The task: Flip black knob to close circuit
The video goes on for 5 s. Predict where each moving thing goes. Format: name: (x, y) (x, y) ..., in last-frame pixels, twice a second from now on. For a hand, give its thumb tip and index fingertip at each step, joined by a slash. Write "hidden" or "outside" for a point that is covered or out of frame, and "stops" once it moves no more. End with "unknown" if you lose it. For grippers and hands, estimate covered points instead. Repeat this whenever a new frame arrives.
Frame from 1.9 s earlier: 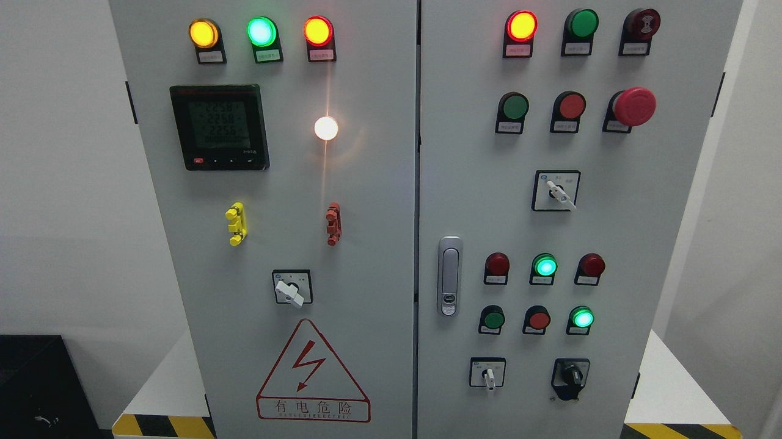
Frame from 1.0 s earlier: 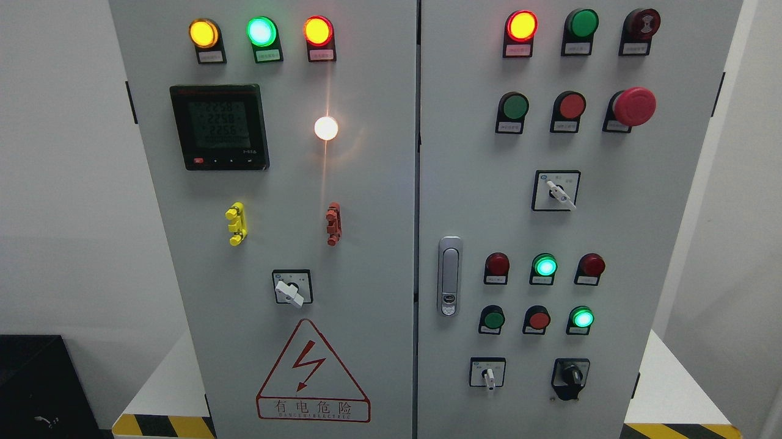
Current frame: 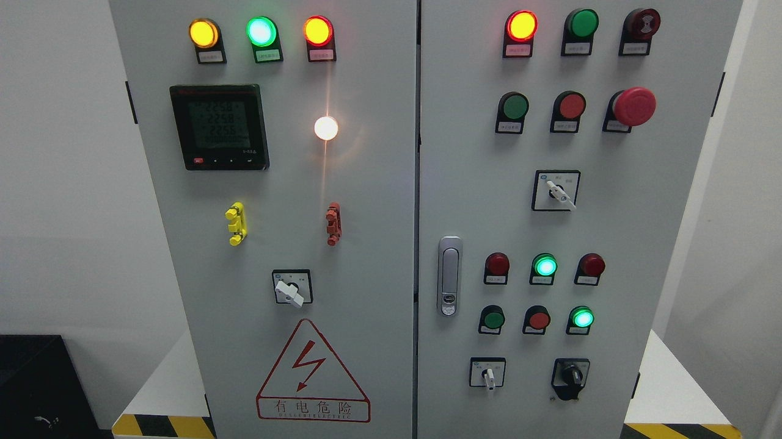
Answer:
right robot hand: outside outside outside outside outside outside outside outside (535, 429)/(585, 428) (540, 413)/(589, 414) (543, 402)/(592, 405)

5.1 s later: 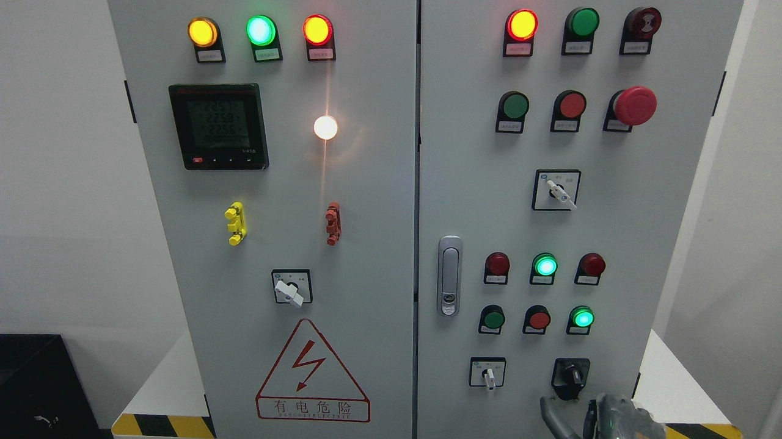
right robot hand: (544, 400)/(593, 404) (552, 396)/(601, 402) (561, 393)/(608, 399) (565, 392)/(613, 398) (571, 392)/(618, 398) (576, 394)/(623, 397) (579, 395)/(626, 396) (579, 394)/(626, 395) (577, 392)/(623, 395) (569, 389)/(617, 395) (560, 395)/(609, 401)

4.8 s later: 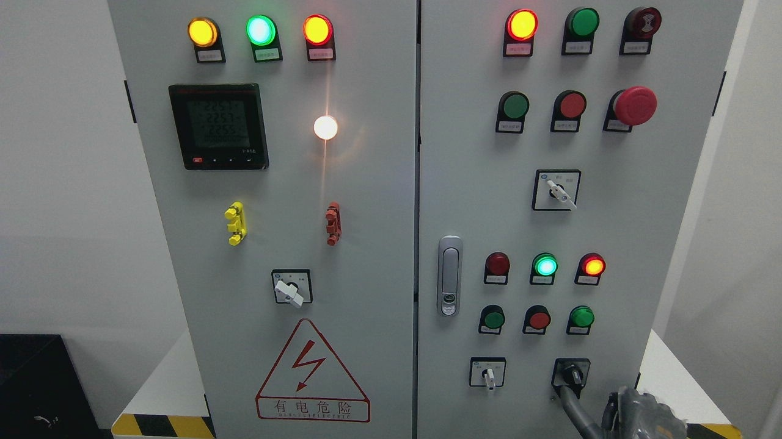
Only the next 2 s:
right robot hand: (563, 390)/(612, 396) (556, 404)/(604, 409) (553, 419)/(596, 425) (555, 430)/(593, 437) outside

